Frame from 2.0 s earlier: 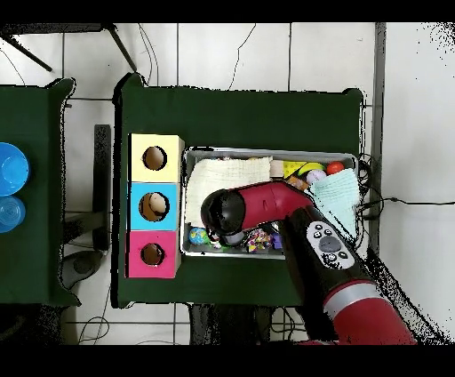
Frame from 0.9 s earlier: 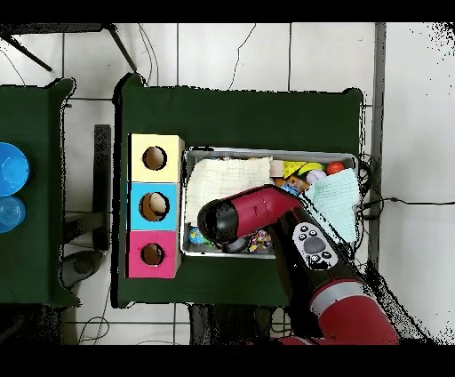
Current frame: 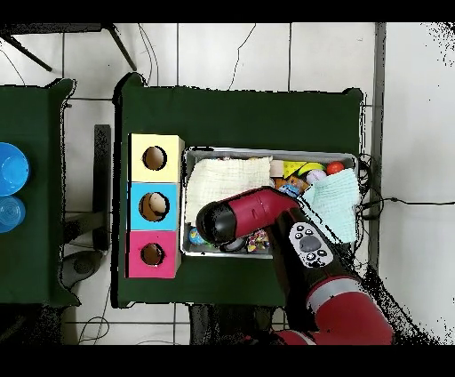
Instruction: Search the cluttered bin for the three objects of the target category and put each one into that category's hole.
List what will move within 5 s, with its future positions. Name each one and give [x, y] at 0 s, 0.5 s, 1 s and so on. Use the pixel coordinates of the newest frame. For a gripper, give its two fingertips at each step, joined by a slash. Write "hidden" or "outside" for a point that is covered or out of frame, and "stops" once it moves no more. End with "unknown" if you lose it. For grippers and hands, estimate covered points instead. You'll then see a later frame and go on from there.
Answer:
gripper: [226, 236]/[237, 229] [228, 238]/[239, 230] [231, 237]/[241, 229] [238, 233]/[249, 226] [245, 231]/[256, 224] [251, 226]/[251, 226] [249, 224]/[249, 224] [246, 219]/[246, 219] [246, 209]/[246, 209] [240, 204]/[240, 204] [237, 207]/[237, 207]

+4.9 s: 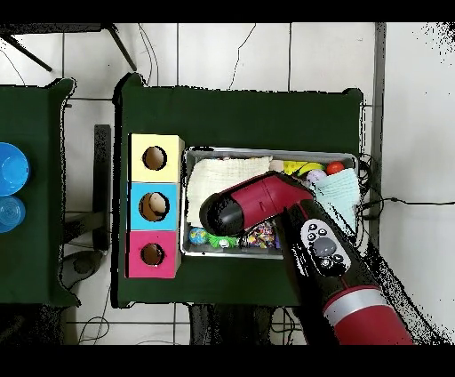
gripper: [238, 207]/[238, 207] [238, 210]/[239, 209] [233, 221]/[244, 213] [235, 221]/[246, 213] [244, 226]/[254, 217] [252, 224]/[252, 224] [251, 225]/[251, 225] [257, 226]/[257, 226] [263, 227]/[263, 227] [239, 216]/[239, 216] [214, 209]/[214, 209]

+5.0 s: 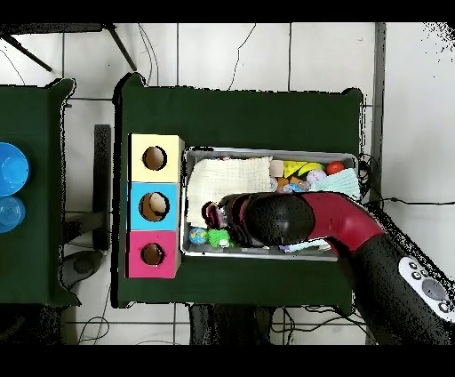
small orange animal toy: [210, 213] [181, 228] [168, 237] [155, 251] [151, 263] [149, 270] [147, 266] [147, 263] [146, 261] [146, 257] [144, 253]
gripper: [214, 209]/[214, 209] [185, 224]/[185, 224] [171, 233]/[171, 233] [158, 248]/[158, 248] [154, 260]/[154, 260] [151, 266]/[151, 266] [150, 261]/[150, 261] [150, 256]/[150, 256] [150, 256]/[150, 256] [149, 252]/[149, 252] [148, 248]/[148, 248]

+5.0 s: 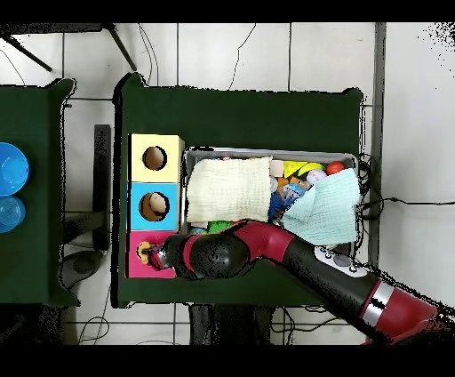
gripper: [148, 248]/[148, 248] [147, 248]/[147, 248] [140, 256]/[152, 247] [146, 265]/[157, 255] [177, 262]/[187, 251] [205, 239]/[216, 229] [236, 223]/[249, 214] [259, 206]/[271, 198] [285, 202]/[295, 193] [307, 197]/[316, 187] [308, 203]/[316, 193]

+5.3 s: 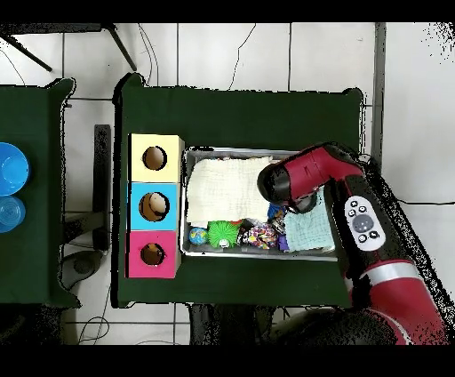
light blue cloth: [325, 212] [324, 212] [323, 211] [323, 211] [315, 217] hidden hidden hidden hidden hidden [275, 216]
gripper: [307, 206]/[315, 196] [308, 202]/[316, 192] [314, 197]/[314, 197] [314, 198]/[314, 198] [312, 207]/[312, 207] [313, 220]/[313, 220] [298, 233]/[298, 233] [279, 242]/[279, 242] [276, 243]/[276, 243] [276, 238]/[276, 238] [279, 212]/[279, 212]

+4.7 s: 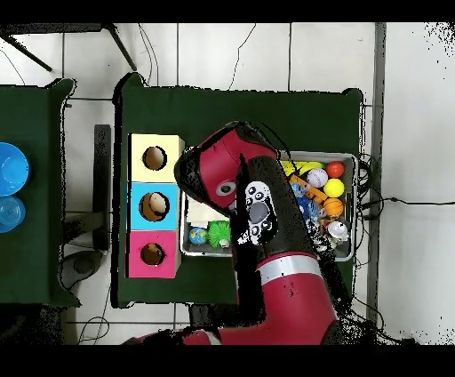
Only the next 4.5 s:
gripper: [277, 230]/[277, 230] [282, 209]/[282, 209] [289, 207]/[289, 207] [287, 203]/[291, 197] [278, 206]/[287, 195] [261, 202]/[272, 193] [248, 185]/[259, 177] [237, 158]/[249, 150] [227, 177]/[238, 169] [222, 201]/[231, 193]

